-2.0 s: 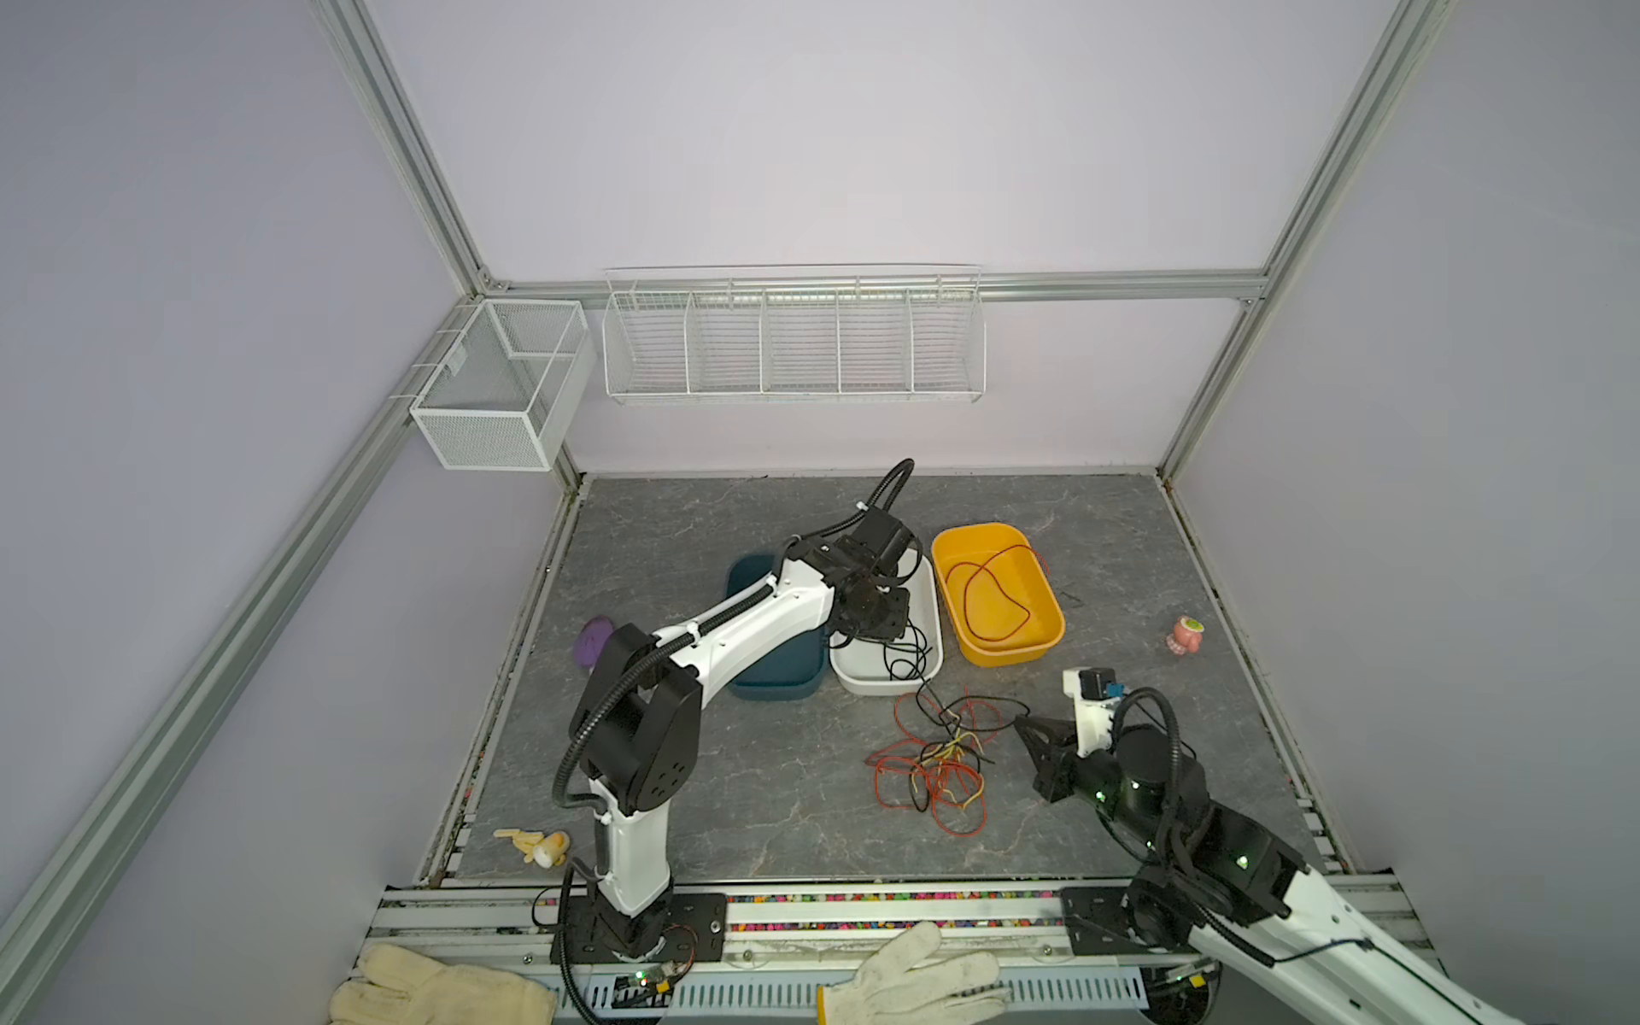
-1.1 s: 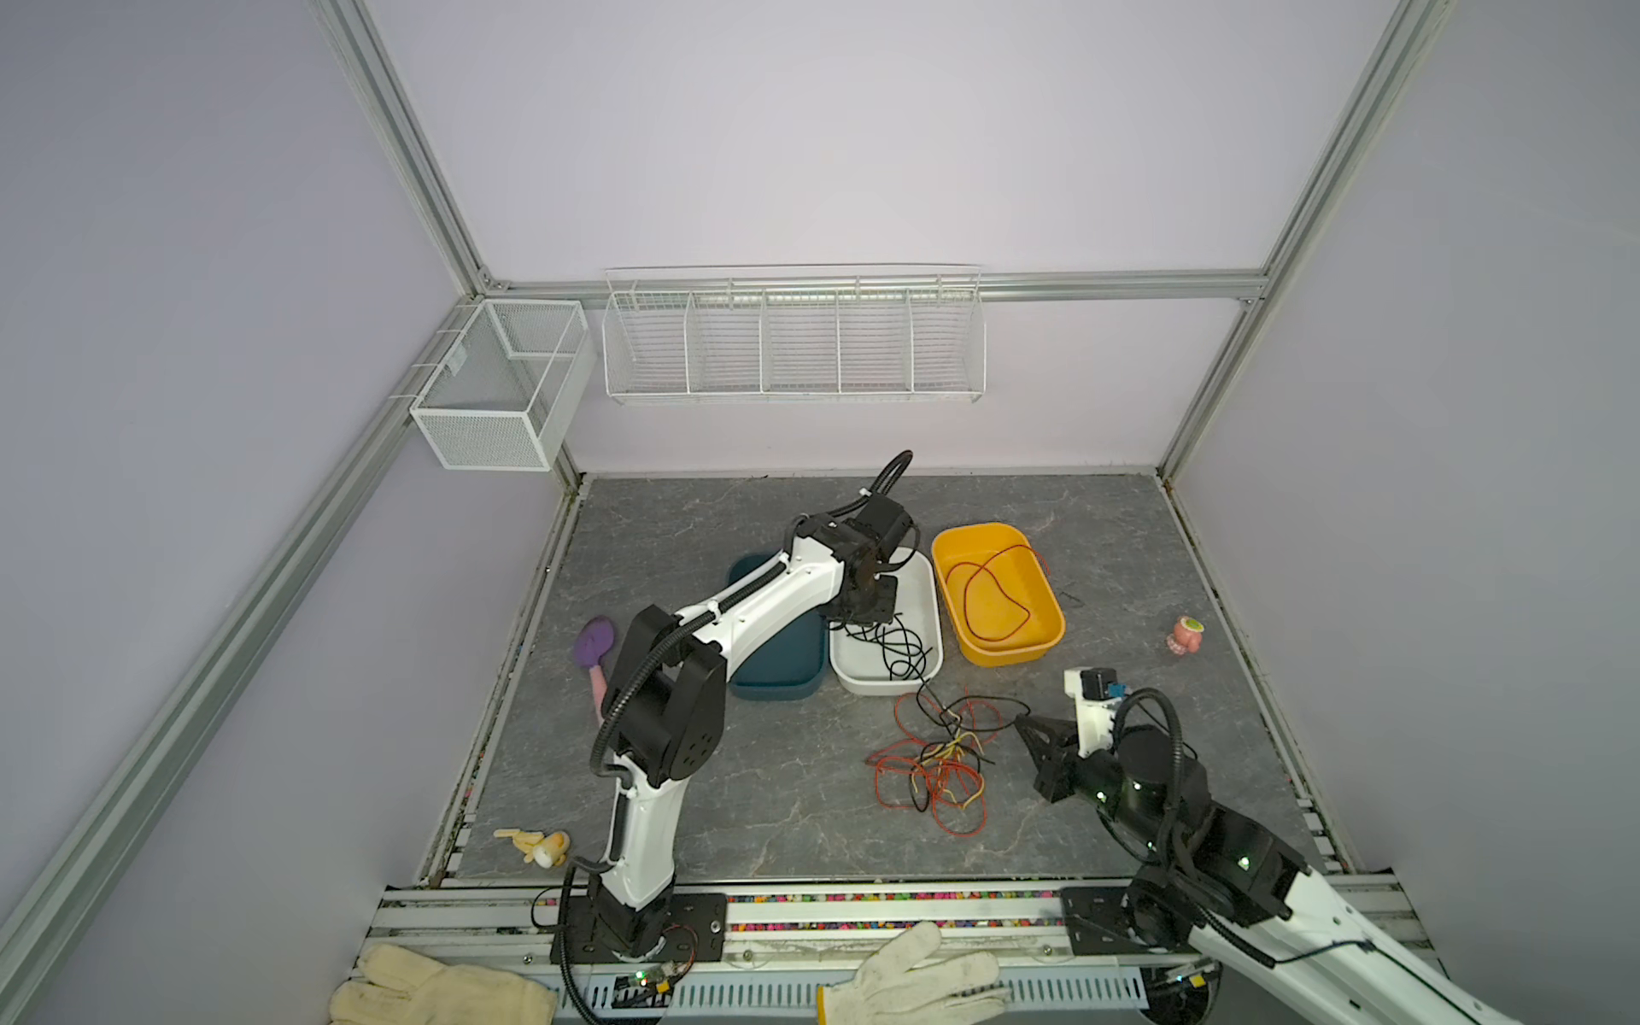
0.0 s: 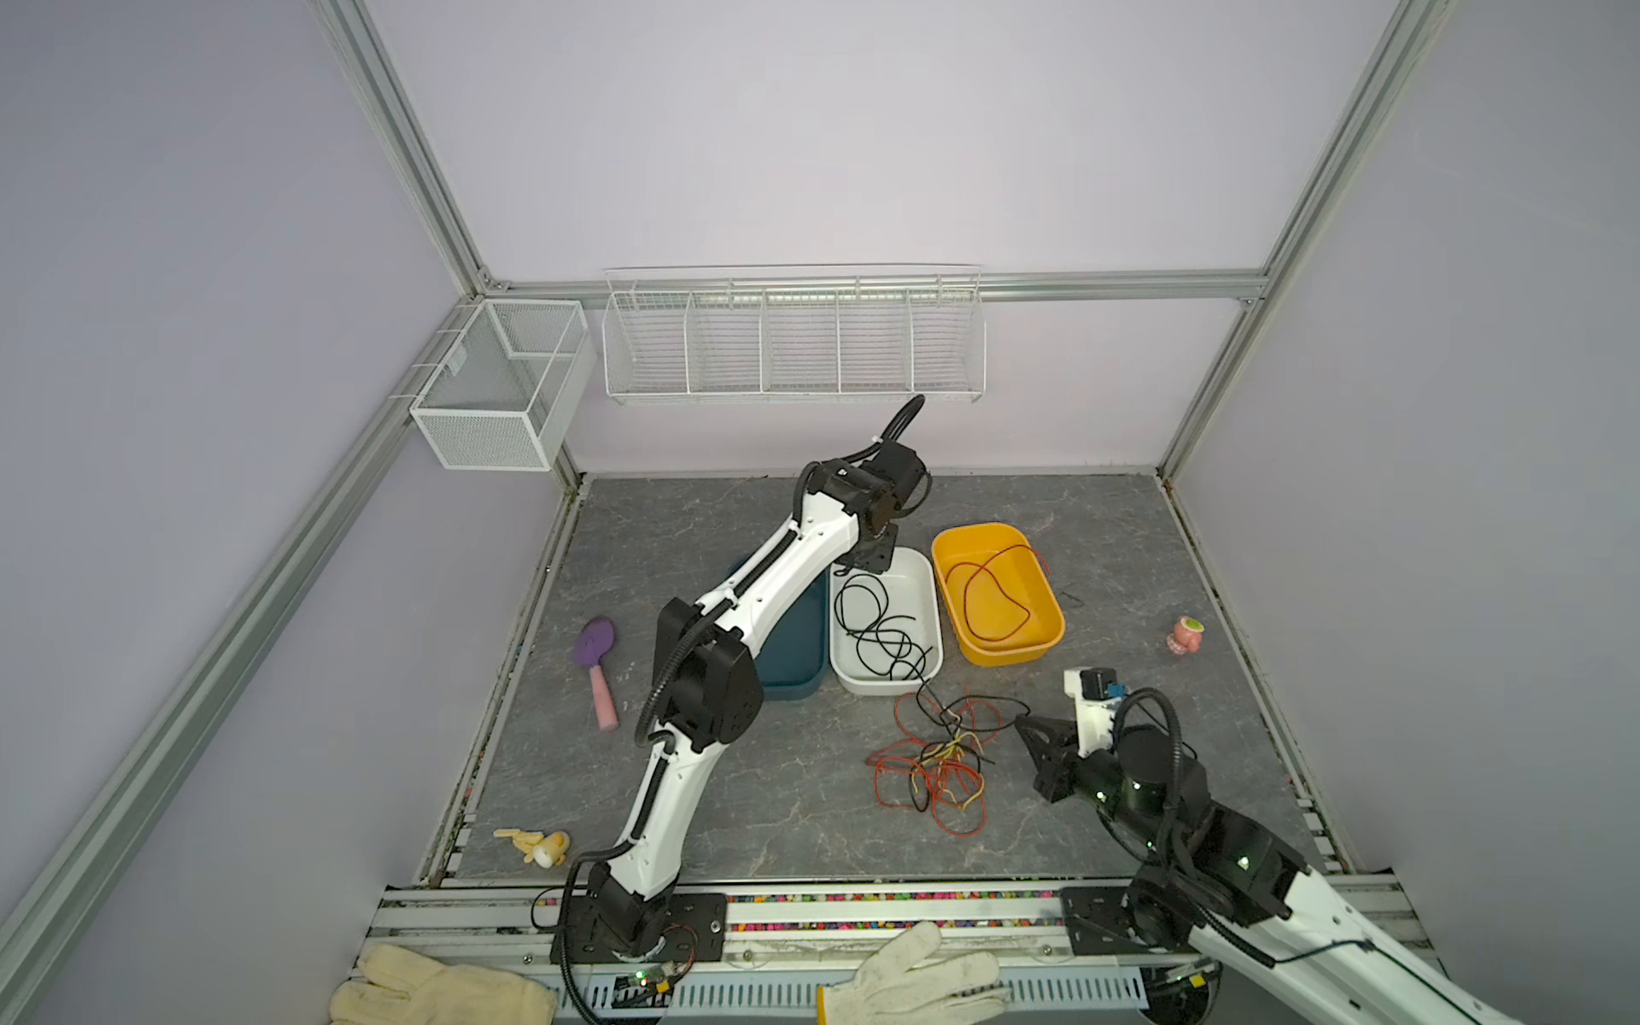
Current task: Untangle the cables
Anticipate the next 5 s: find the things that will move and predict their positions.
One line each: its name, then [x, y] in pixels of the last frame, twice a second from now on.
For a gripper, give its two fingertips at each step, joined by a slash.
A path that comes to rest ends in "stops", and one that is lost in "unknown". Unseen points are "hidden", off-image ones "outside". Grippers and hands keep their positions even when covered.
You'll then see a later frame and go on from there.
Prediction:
black cable: [966, 715] [966, 715] [969, 707] [971, 705] [971, 705] [973, 710] [975, 718] [983, 735] [1007, 764] [1009, 760] [984, 718]
black cable: [938, 766] [938, 766] [938, 766] [938, 766] [938, 766] [933, 764] [926, 760] [900, 750] [878, 744] [860, 745] [847, 755]
robot's left gripper: [840, 553]/[870, 561] [842, 614]/[876, 623] [889, 720]/[923, 737] [923, 750]/[954, 775] [929, 738]/[950, 756] [939, 750]/[941, 751] [910, 753]/[912, 754] [866, 730]/[868, 730] [829, 724]/[831, 725] [812, 723]/[814, 723] [803, 742]/[805, 743]
robot's right gripper: [1016, 720]/[1019, 719] [1014, 721]/[1017, 721] [1018, 707]/[1021, 706] [1016, 711]/[1019, 710] [1015, 720]/[1017, 719] [1023, 717]/[1025, 716] [1034, 725]/[1037, 725] [1034, 773]/[1037, 772] [1062, 787]/[1065, 785] [1101, 788]/[1103, 785] [1065, 739]/[1068, 737]

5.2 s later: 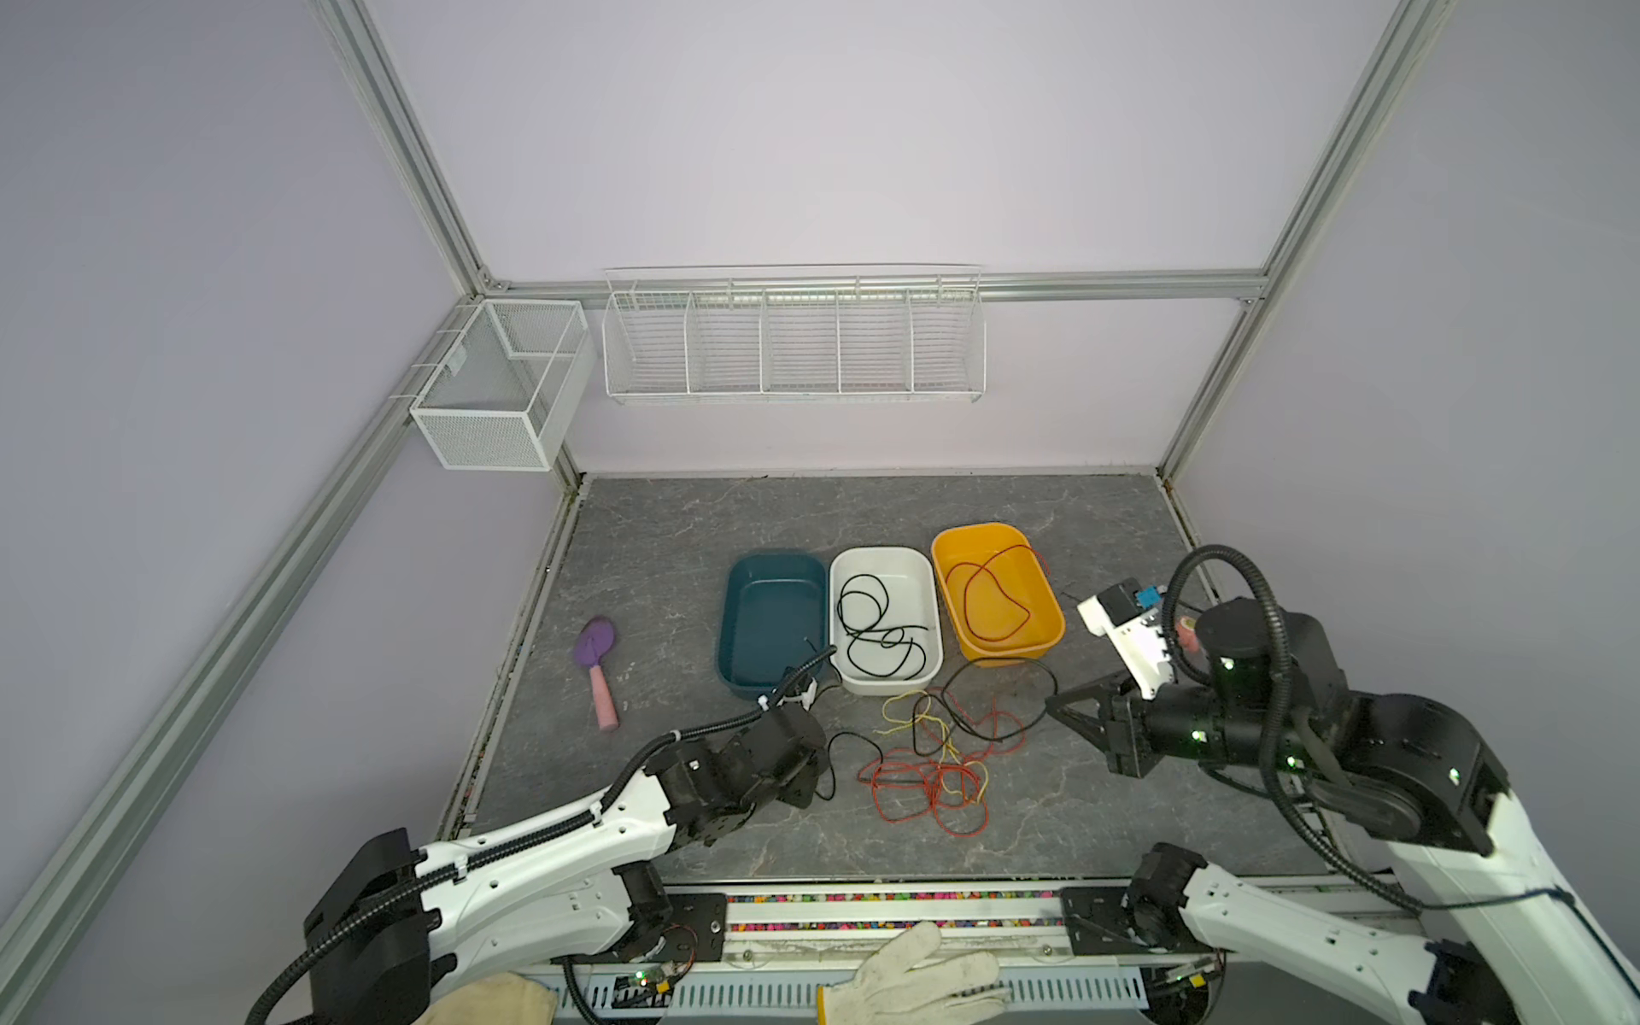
black cable: [976, 705] [930, 634] [897, 588] [885, 583] [878, 600] [876, 612] stops
robot's right gripper: [1046, 705]/[1049, 703] [983, 628]/[986, 627] [948, 579]/[952, 578] [920, 571]/[923, 571] [913, 596]/[916, 596] [909, 620]/[911, 620] [909, 631]/[913, 631] [908, 635]/[923, 634] [913, 624]/[957, 618] [980, 688]/[1035, 671] [1050, 765]/[1103, 739]

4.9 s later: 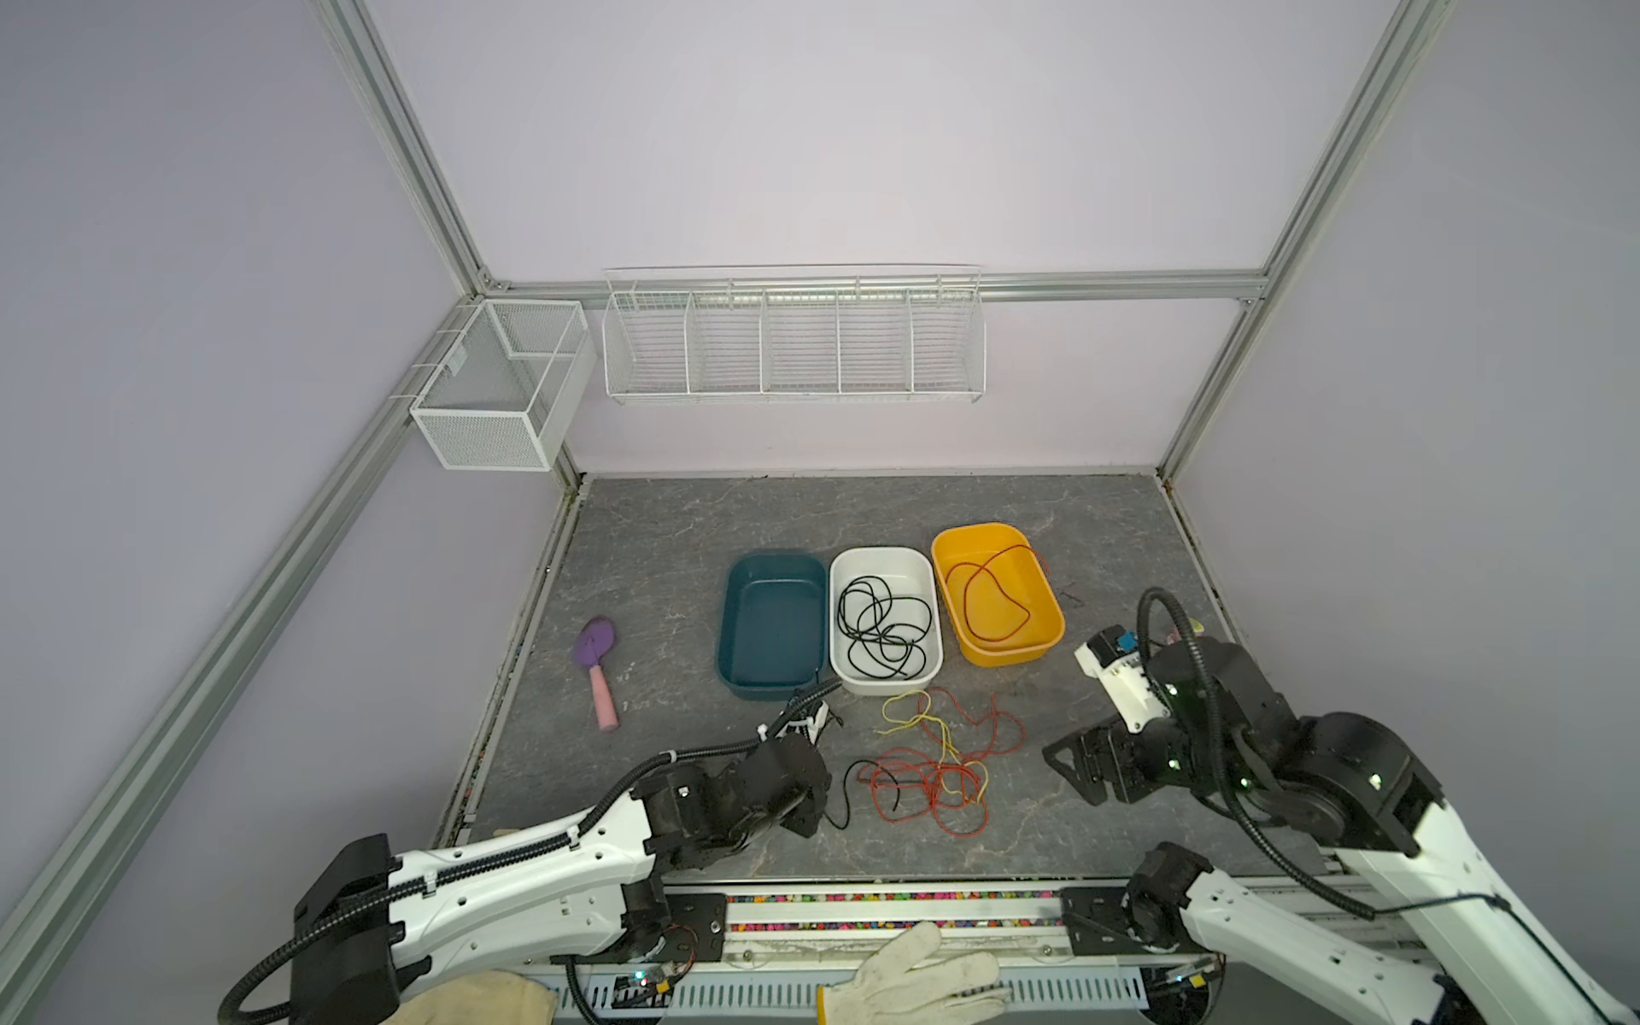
black cable: [853, 784] [868, 744] [902, 700] [894, 648] [889, 638] stops
robot's left gripper: [816, 772]/[818, 772] [829, 733]/[831, 734] [861, 684]/[863, 685] [852, 635]/[854, 636] [860, 630]/[861, 631] [860, 636]/[861, 637] [861, 644]/[863, 645] [863, 647]/[866, 648] [861, 643]/[873, 650] [852, 608]/[881, 623] [790, 564]/[846, 590]

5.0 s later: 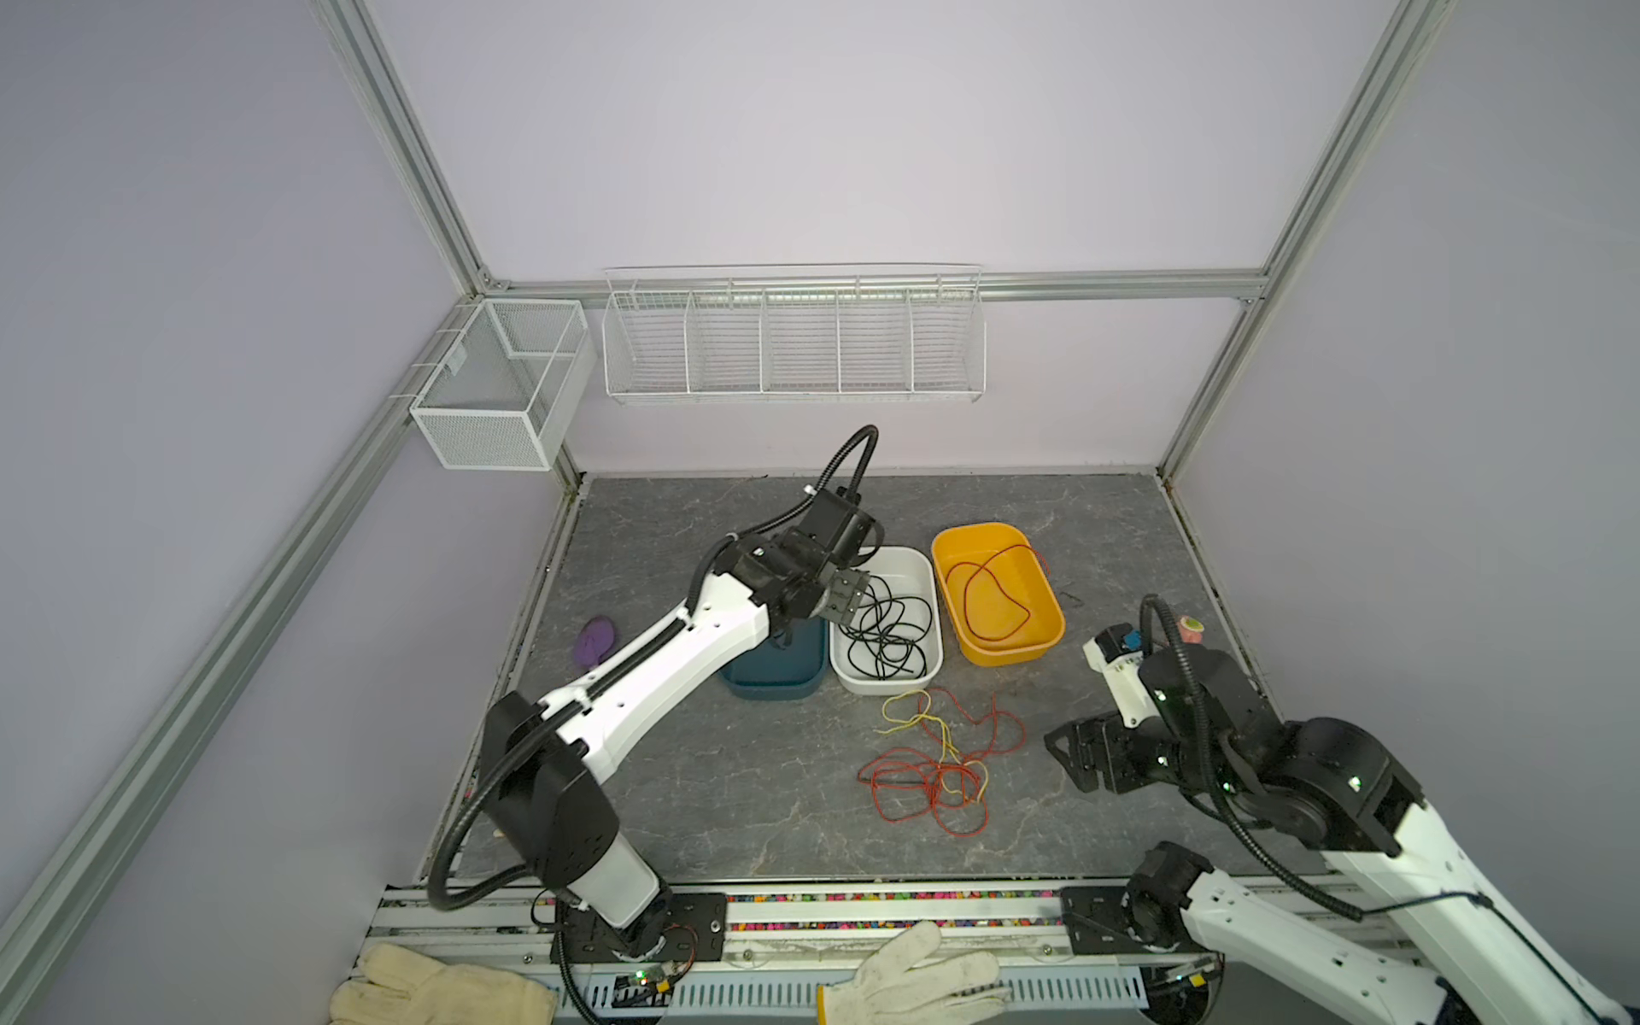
robot's left gripper: [790, 564]/[846, 590] [744, 581]/[812, 603] [705, 563]/[782, 573] stops
robot's right gripper: [1047, 741]/[1106, 724] [986, 639]/[1051, 645] [981, 586]/[1024, 607] [975, 560]/[1010, 575] [983, 561]/[1010, 573] [979, 554]/[1001, 563] [987, 554]/[994, 557] [986, 563]/[989, 564] [971, 566]/[973, 567] [965, 590]/[973, 594] [963, 583]/[998, 596]

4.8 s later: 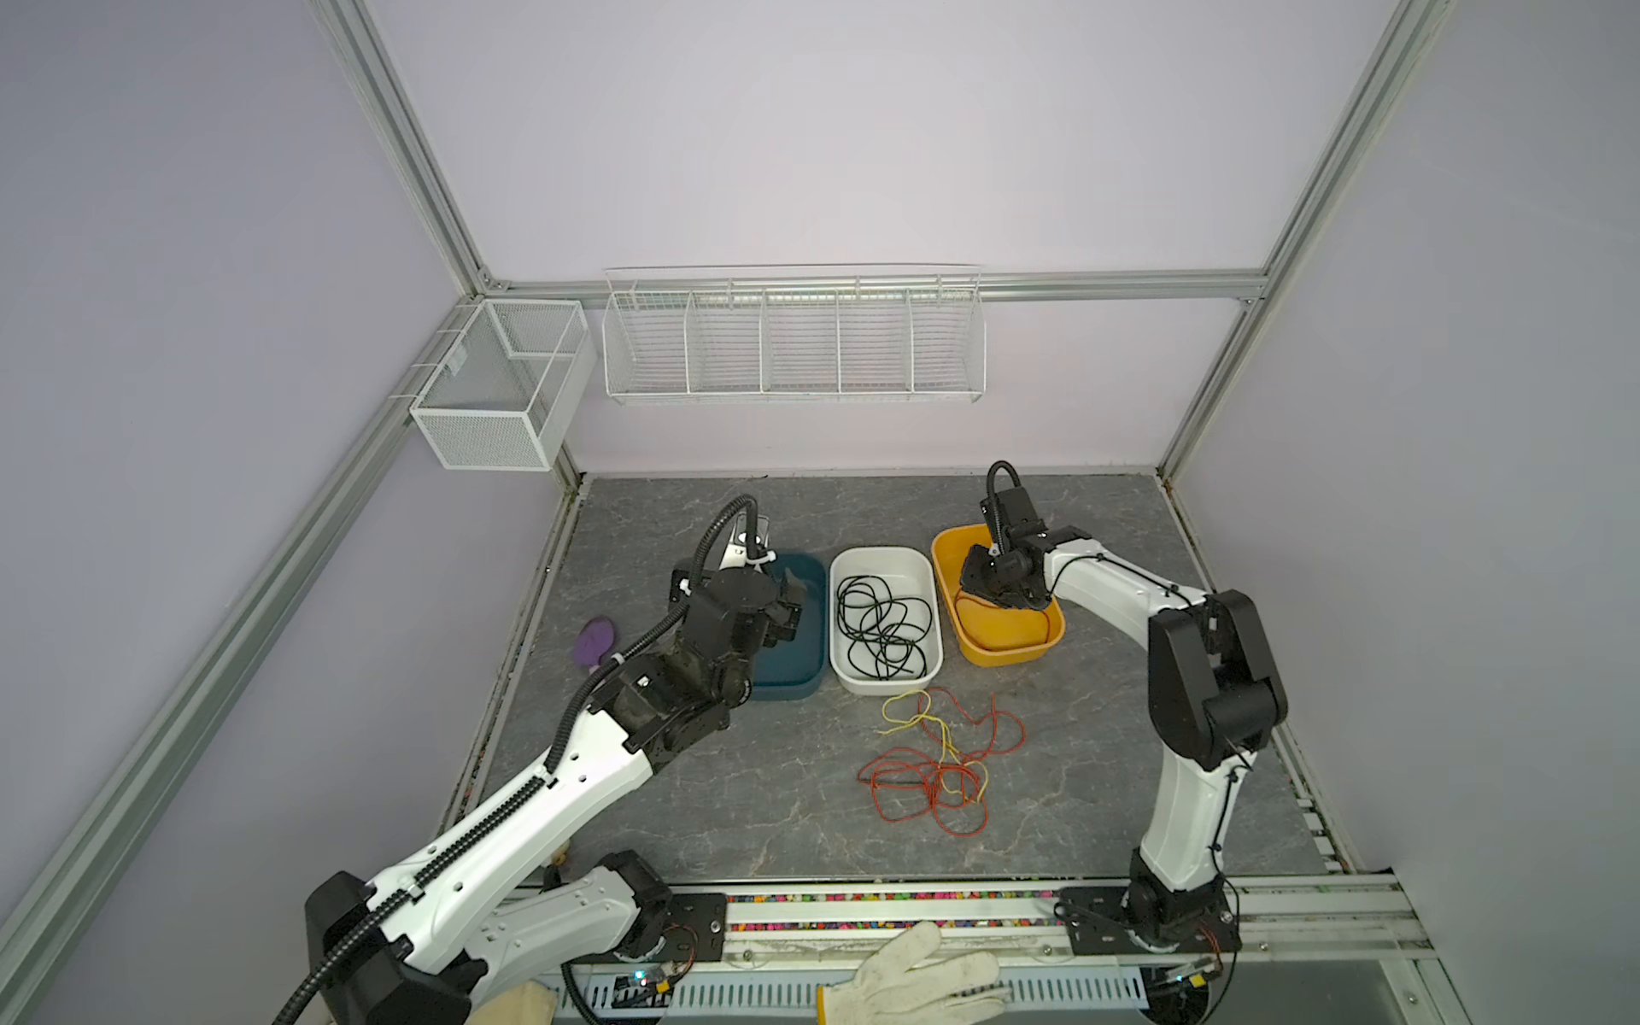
robot's left gripper: [705, 558]/[783, 574] [725, 565]/[799, 588] [815, 626]/[865, 684] [827, 717]/[856, 790] [827, 730]/[855, 804] [828, 731]/[856, 805] [829, 731]/[856, 805] [829, 731]/[857, 805] [829, 731]/[857, 805] [829, 730]/[857, 805] [793, 698]/[832, 767]
robot's right gripper: [964, 582]/[983, 590] [943, 635]/[983, 639] [935, 742]/[970, 728] [921, 794]/[950, 774] [916, 793]/[938, 779] [919, 782]/[933, 774] [910, 784]/[922, 776] [918, 762]/[921, 760] [948, 715]/[950, 713] [941, 722]/[954, 711] [917, 788]/[943, 767]

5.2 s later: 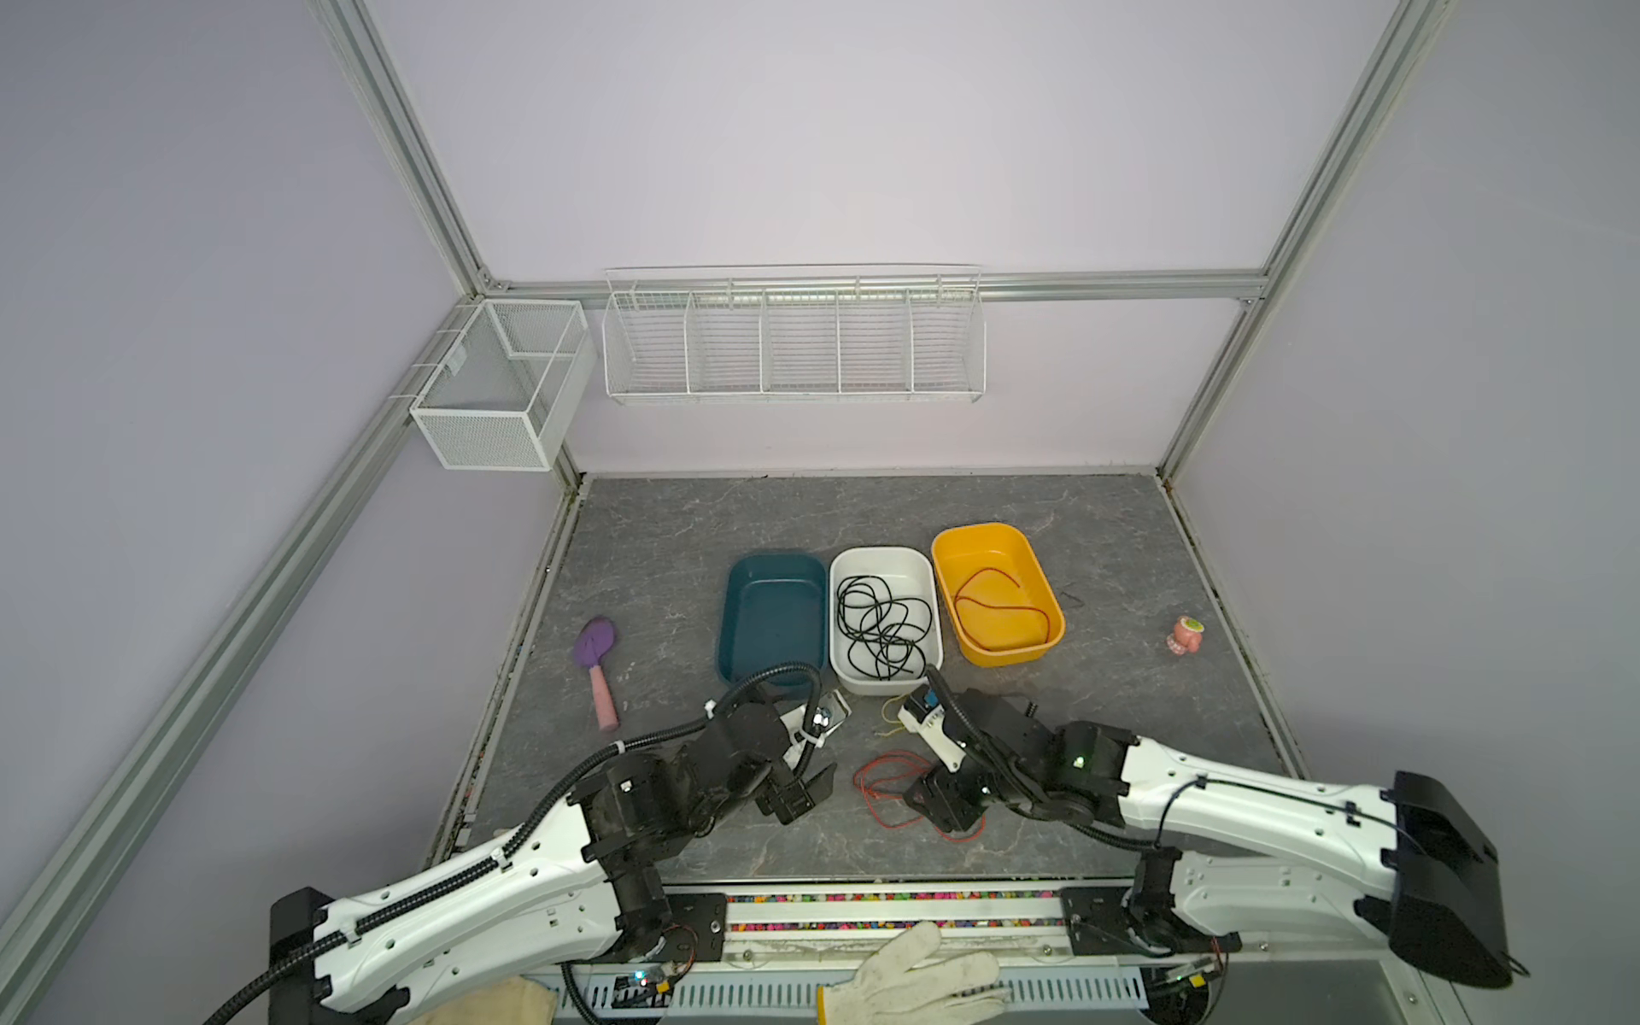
red cable: [905, 784] [905, 784] [901, 776] [889, 740] [897, 716] [899, 720] [959, 640] [986, 593] [984, 599] [986, 608] [987, 615]
red cable: [958, 776] [958, 776] [953, 776] [930, 779] [919, 789] stops
robot's right gripper: [905, 801]/[932, 775] [890, 811]/[914, 781] [898, 785]/[901, 782] [905, 742]/[907, 739] [925, 724]/[927, 720] [929, 724]/[931, 721] [1001, 626]/[1004, 625] [1014, 578]/[1017, 578] [994, 580]/[997, 581] [988, 590]/[995, 591] [979, 590]/[1009, 596]

